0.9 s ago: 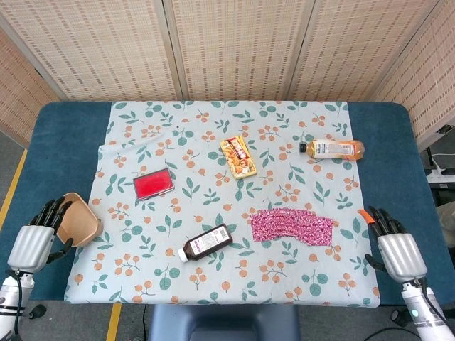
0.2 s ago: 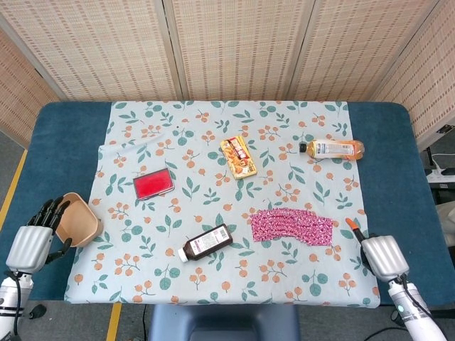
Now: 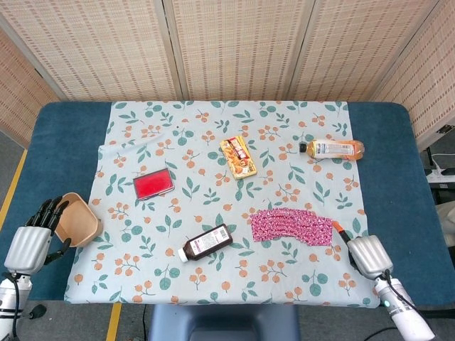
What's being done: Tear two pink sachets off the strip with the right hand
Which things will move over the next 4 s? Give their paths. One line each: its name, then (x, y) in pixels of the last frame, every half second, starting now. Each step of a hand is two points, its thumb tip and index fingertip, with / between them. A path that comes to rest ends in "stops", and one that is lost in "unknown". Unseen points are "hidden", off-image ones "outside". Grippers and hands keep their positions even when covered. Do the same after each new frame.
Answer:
pink patterned sachet: (322, 232) (322, 232) (331, 231) (353, 247) (357, 251) stops
pink patterned sachet: (317, 231) (317, 231) (317, 231) (317, 231) (317, 231) (314, 230) (322, 223) (337, 214) (344, 208)
right robot hand: (352, 255)/(333, 222) (339, 254)/(322, 228) (345, 251)/(331, 228) (358, 253)/(350, 238) (351, 251)/(340, 233) (336, 251)/(323, 234) (340, 247)/(327, 230) (351, 239)/(340, 221) (360, 233)/(350, 213)

